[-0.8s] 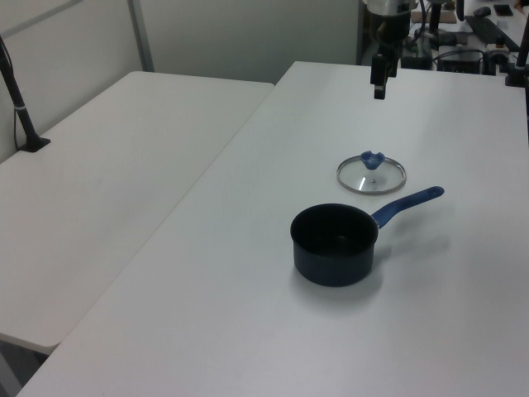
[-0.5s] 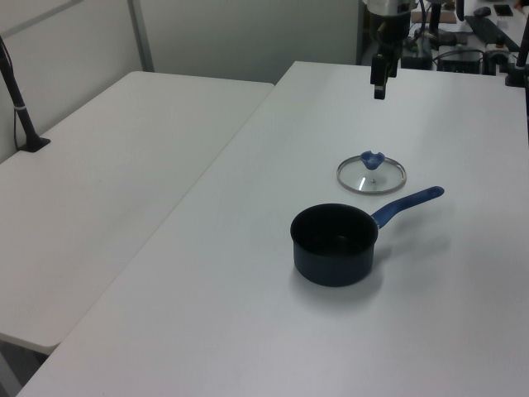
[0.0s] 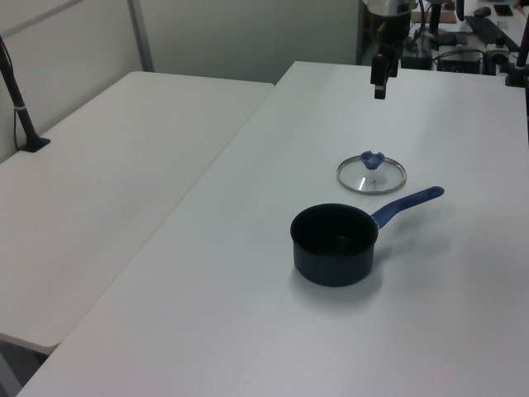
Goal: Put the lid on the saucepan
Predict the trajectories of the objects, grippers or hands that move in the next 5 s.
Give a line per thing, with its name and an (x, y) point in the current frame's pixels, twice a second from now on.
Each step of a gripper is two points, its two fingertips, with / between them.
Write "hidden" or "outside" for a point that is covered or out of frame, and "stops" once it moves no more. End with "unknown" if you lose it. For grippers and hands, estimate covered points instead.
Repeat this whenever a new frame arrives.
glass lid with blue knob: (371, 174) (371, 174) (371, 174) (371, 174) (371, 174) (371, 172) (372, 166) (360, 172) (348, 195) (342, 218) (336, 224)
gripper: (392, 78)/(380, 98) (390, 83)/(380, 104) (375, 116)/(367, 136) (379, 136)/(373, 156) (380, 146)/(374, 165) (373, 157)/(369, 173) (374, 156)/(371, 168) (360, 146)/(355, 158) (350, 185)/(345, 200) (344, 202)/(338, 218) (338, 209)/(333, 226)

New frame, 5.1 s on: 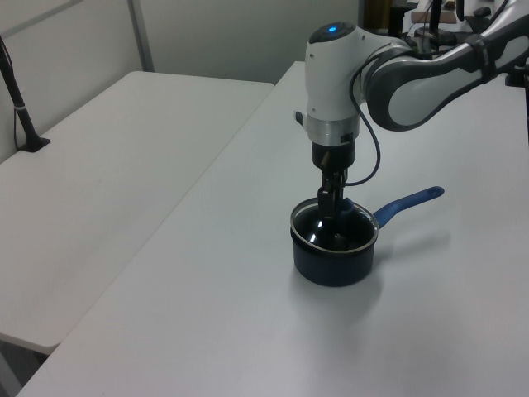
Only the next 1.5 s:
gripper: (336, 208)/(330, 225) (333, 208)/(325, 226) (336, 182)/(324, 208) (364, 102)/(356, 123)

